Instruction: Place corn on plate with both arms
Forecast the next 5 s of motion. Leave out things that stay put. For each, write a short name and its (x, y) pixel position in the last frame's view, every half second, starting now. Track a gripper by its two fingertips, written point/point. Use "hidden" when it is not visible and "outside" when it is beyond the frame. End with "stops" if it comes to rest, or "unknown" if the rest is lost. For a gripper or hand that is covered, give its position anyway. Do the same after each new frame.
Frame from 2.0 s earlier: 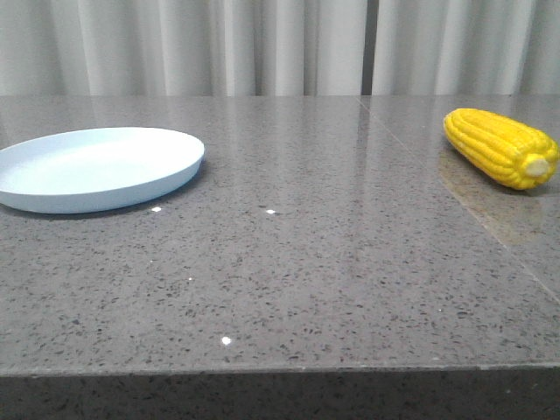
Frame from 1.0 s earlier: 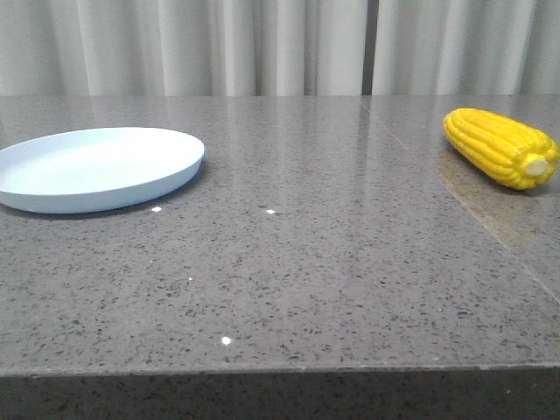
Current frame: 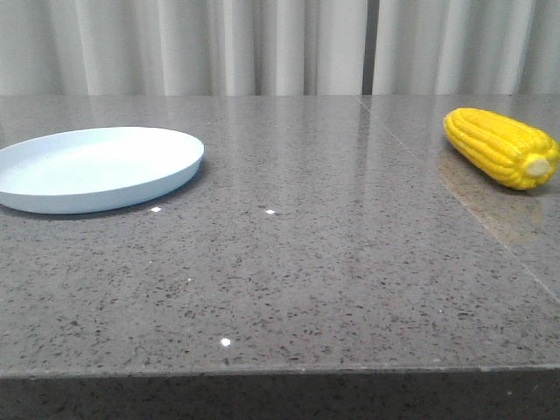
light blue plate: (93, 169) (93, 169) (93, 169) (93, 169) (93, 169) (108, 171) (222, 85) (265, 152) (269, 161) (271, 168) (273, 172)
robot's left gripper: outside outside outside outside outside/(52, 153) (11, 159)/(25, 160) (120, 63)/(122, 62) (173, 128)/(175, 127) (127, 44)/(145, 40) outside outside

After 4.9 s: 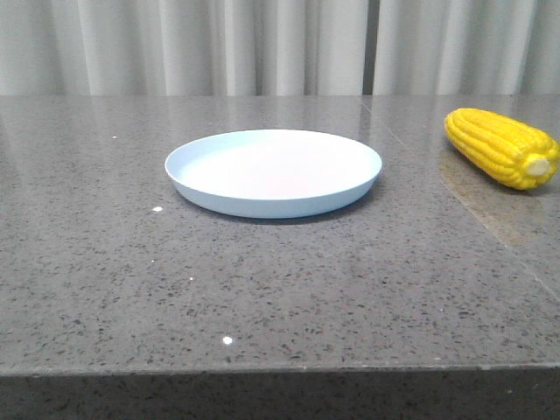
yellow corn cob: (501, 148) (501, 148) (501, 148) (501, 148) (501, 148) (501, 148) (470, 97) (304, 92) (280, 151) (287, 154) (290, 156)
robot's right gripper: outside outside outside outside (469, 105)/(535, 113) (474, 134)/(514, 140) (458, 73)/(501, 82) (264, 69)/(311, 80) (258, 137)/(304, 144) (250, 125)/(314, 136) (386, 20)/(429, 29)

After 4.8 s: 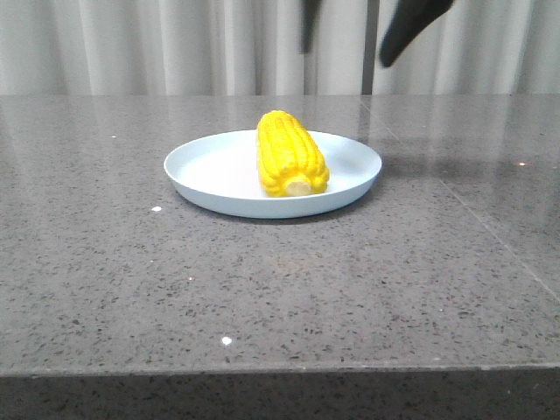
robot's right gripper: (320, 42)/(382, 56) (527, 17)/(539, 19) outside outside outside outside outside outside outside outside outside

